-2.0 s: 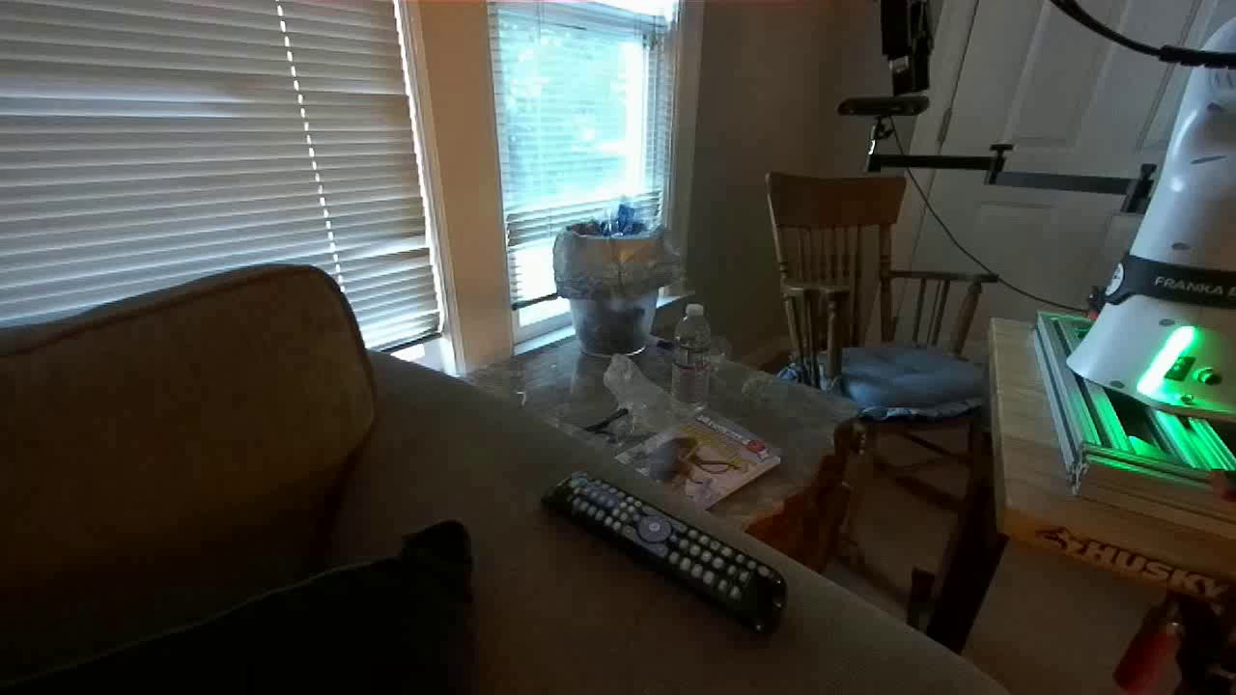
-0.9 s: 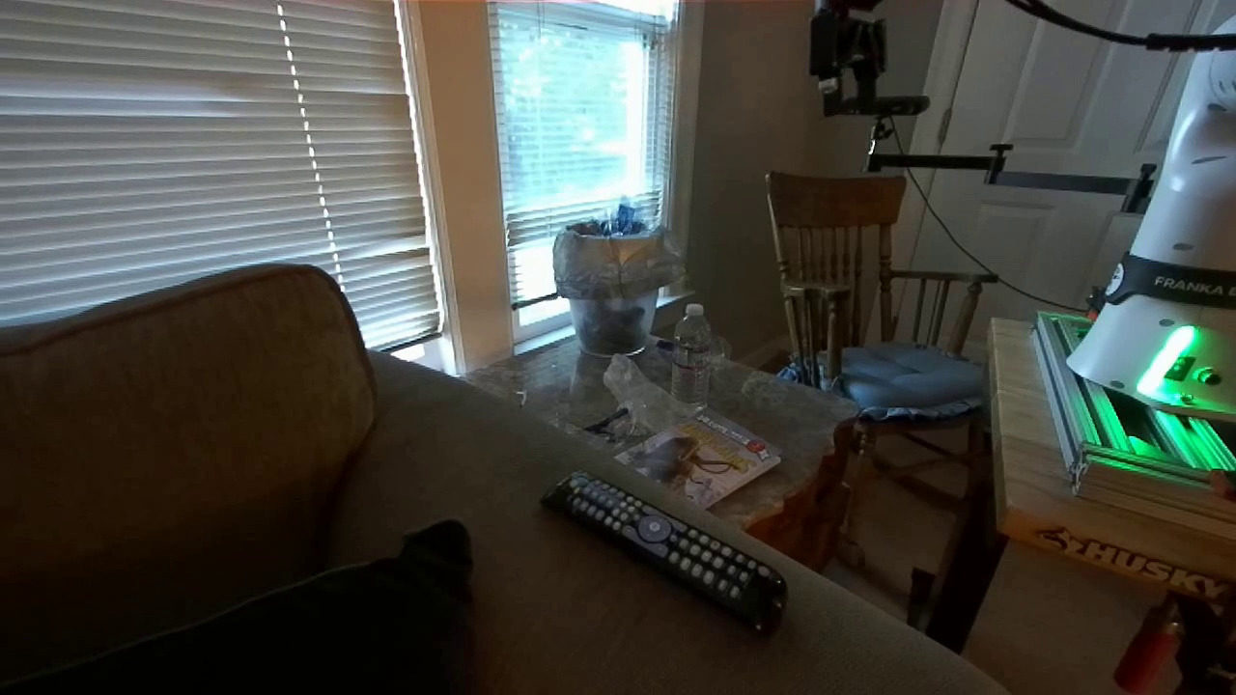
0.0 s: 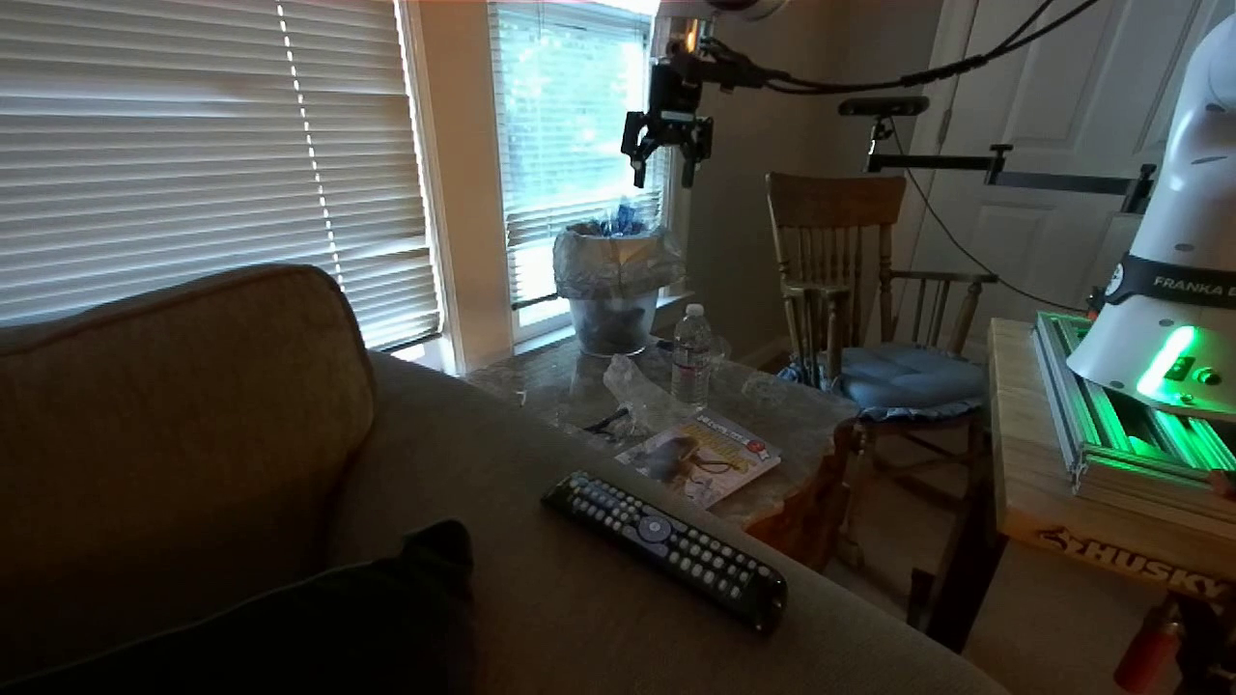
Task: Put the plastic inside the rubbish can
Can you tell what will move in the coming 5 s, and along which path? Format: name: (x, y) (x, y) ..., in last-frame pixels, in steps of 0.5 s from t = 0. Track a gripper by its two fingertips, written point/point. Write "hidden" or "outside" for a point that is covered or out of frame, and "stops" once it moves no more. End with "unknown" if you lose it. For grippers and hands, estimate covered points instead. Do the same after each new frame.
gripper: (685, 186)/(641, 187) (671, 240)/(630, 248) (678, 272)/(638, 284) (677, 275)/(637, 288) (661, 306)/(622, 319) (652, 330)/(615, 345) (648, 348)/(612, 365) (639, 357)/(603, 373) (633, 372)/(605, 385) (620, 378)/(611, 382) (612, 357)/(611, 357)

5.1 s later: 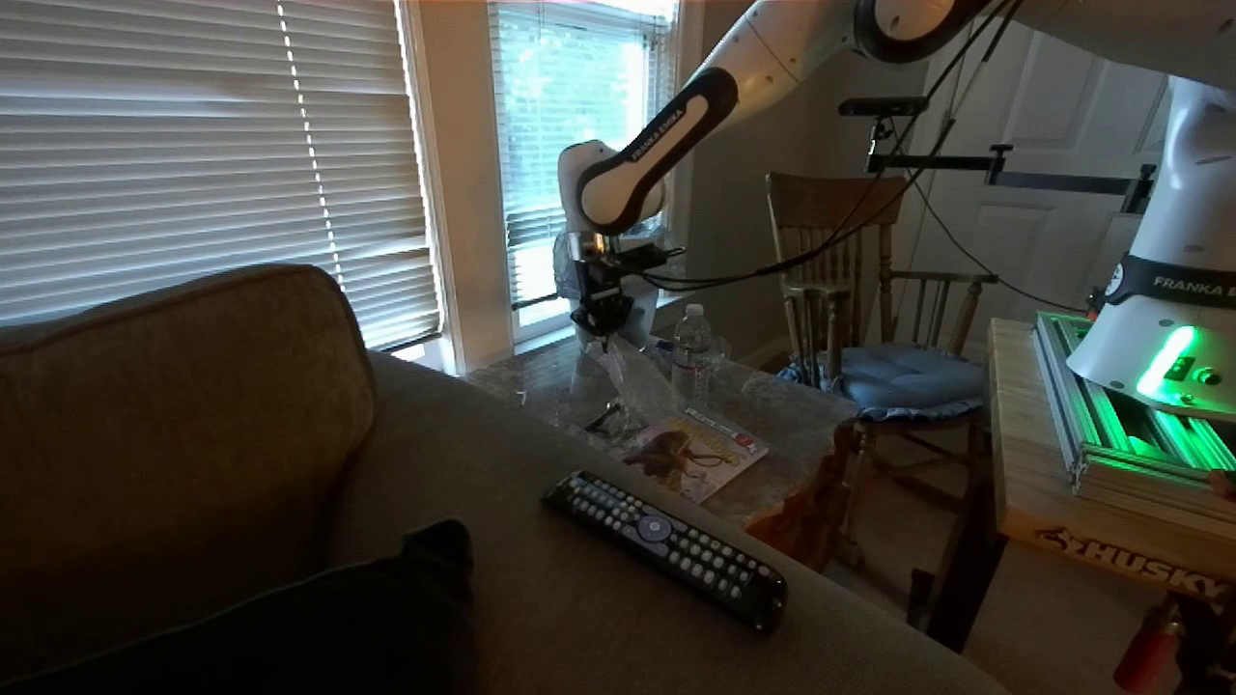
clear plastic bag: (641, 396) (636, 369) (619, 343) (601, 317) (600, 287) (623, 247) (614, 205) (604, 191) (607, 195) (611, 208) (614, 227)
eyeglasses: (608, 419) (603, 412) (593, 412) (582, 413) stops
gripper: (611, 352)/(610, 352) (608, 308)/(607, 309) (602, 257)/(601, 257) (592, 195)/(591, 195) (595, 135)/(594, 135) (619, 105)/(618, 104) (613, 34)/(612, 33) (598, 7)/(598, 6) (618, 6)/(617, 5) (655, 68)/(654, 67) (649, 123)/(648, 123)

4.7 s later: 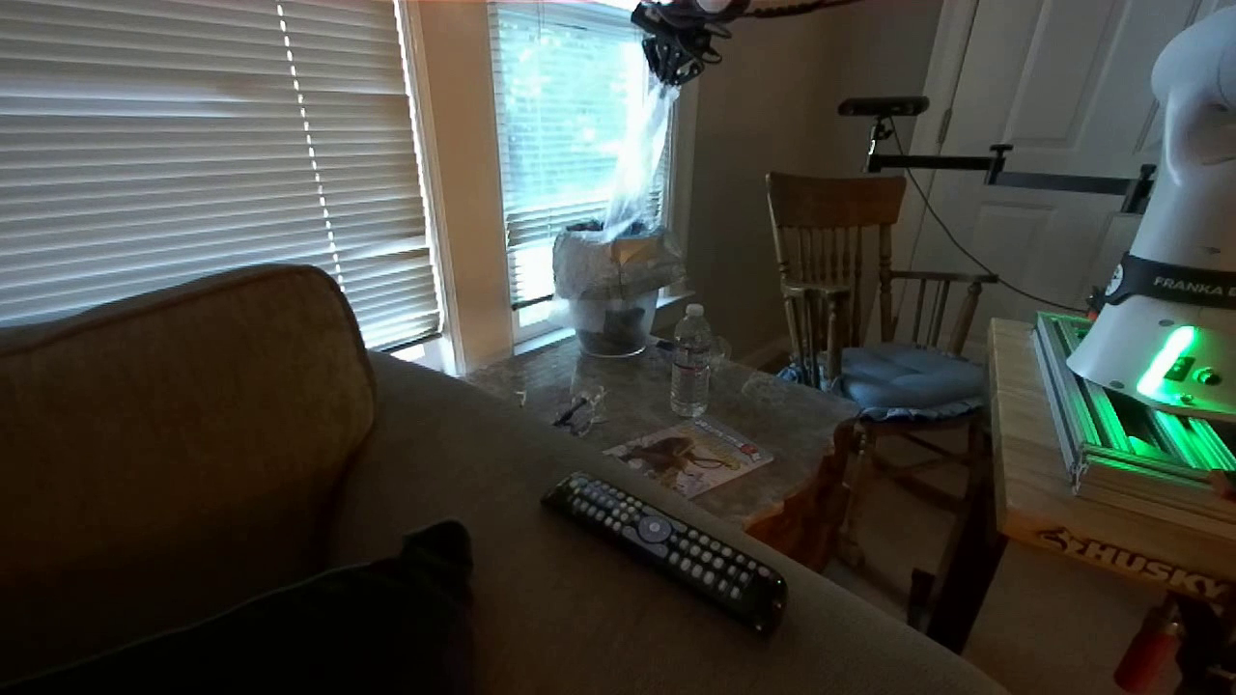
clear plastic bag: (614, 218) (614, 234) (611, 249) (607, 262) stops
gripper: (660, 94)/(659, 93) (630, 152)/(629, 152) (608, 203)/(607, 203) (623, 247)/(622, 247) (613, 271)/(613, 271) (611, 284)/(609, 284) (615, 258)/(591, 258) (636, 202)/(595, 206) (635, 172)/(593, 177) (631, 166)/(589, 172) (624, 223)/(577, 228)

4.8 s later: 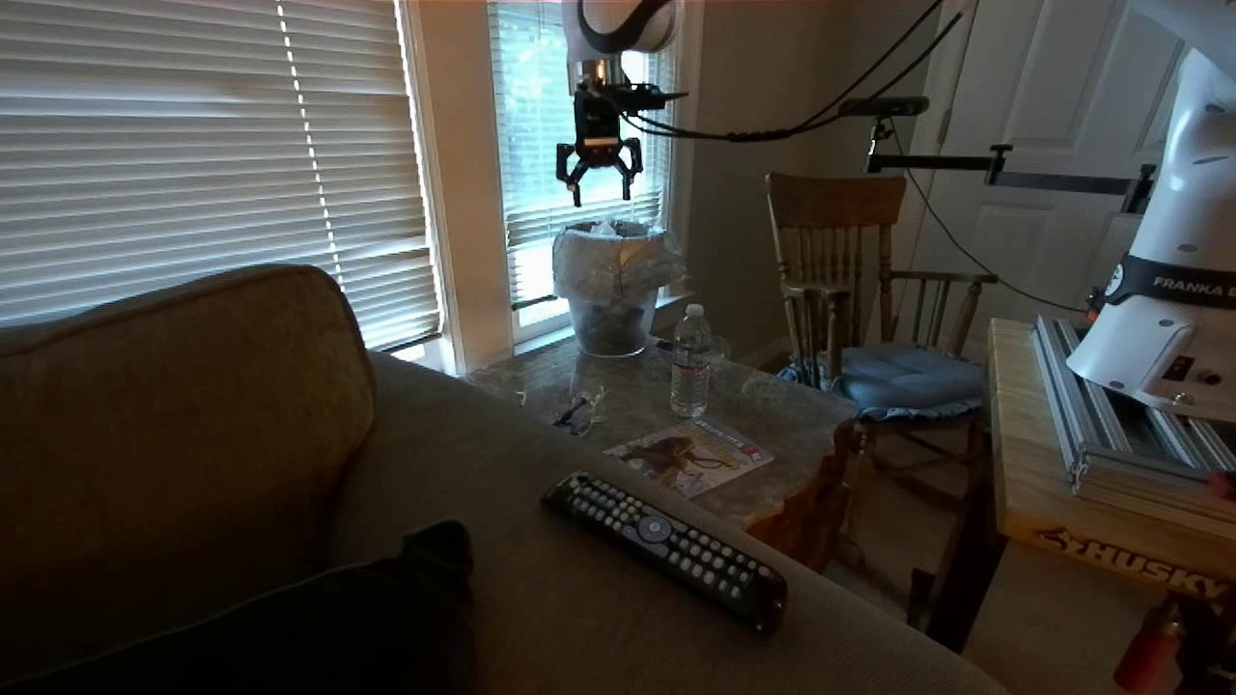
gripper: (626, 197)/(581, 204) (619, 259)/(570, 259) (618, 291)/(572, 280) (620, 288)/(575, 276) (627, 297)/(583, 287) (619, 299)/(574, 289) (611, 299)/(568, 290) (595, 300)/(571, 296) (581, 298)/(580, 298) (581, 286)/(580, 286) (589, 246)/(588, 246)

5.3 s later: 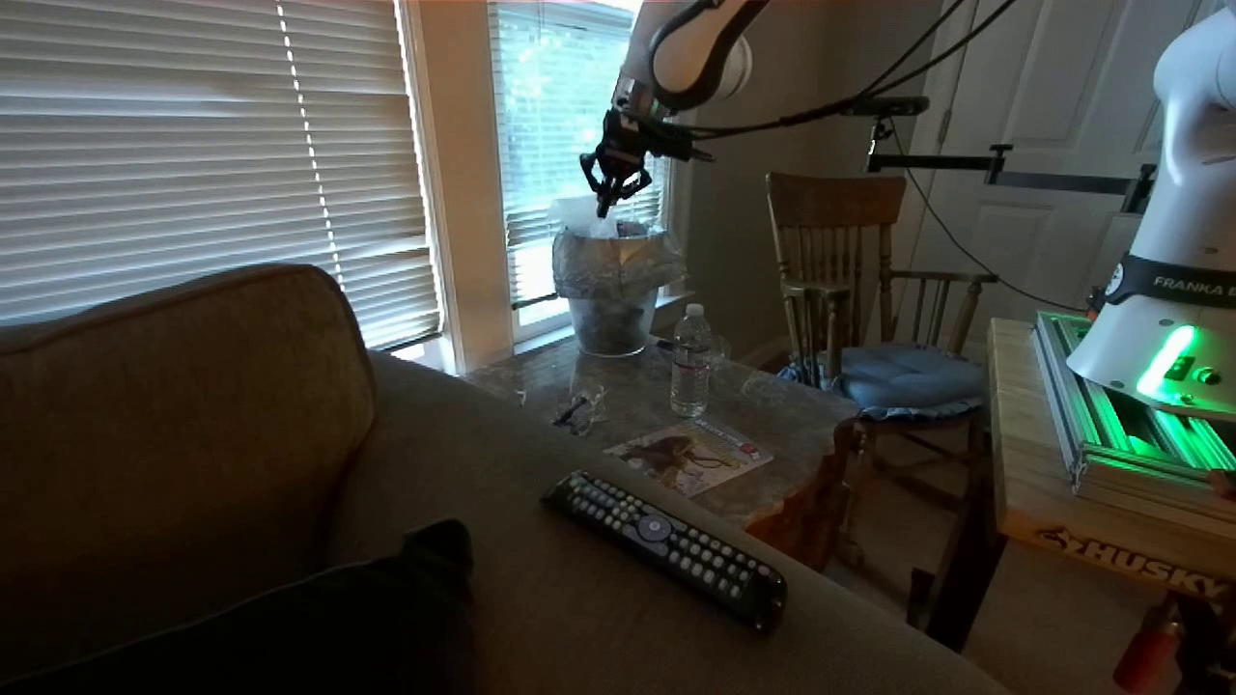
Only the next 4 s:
clear plastic bag: (597, 236) (607, 228) (610, 232) (610, 241) (610, 251) stops
gripper: (600, 216)/(599, 216) (627, 200)/(626, 200) (622, 206)/(621, 206) (619, 235)/(619, 234) (611, 254)/(611, 254) (618, 275)/(618, 275) (617, 266)/(602, 263) (628, 233)/(591, 233) (647, 201)/(608, 209)

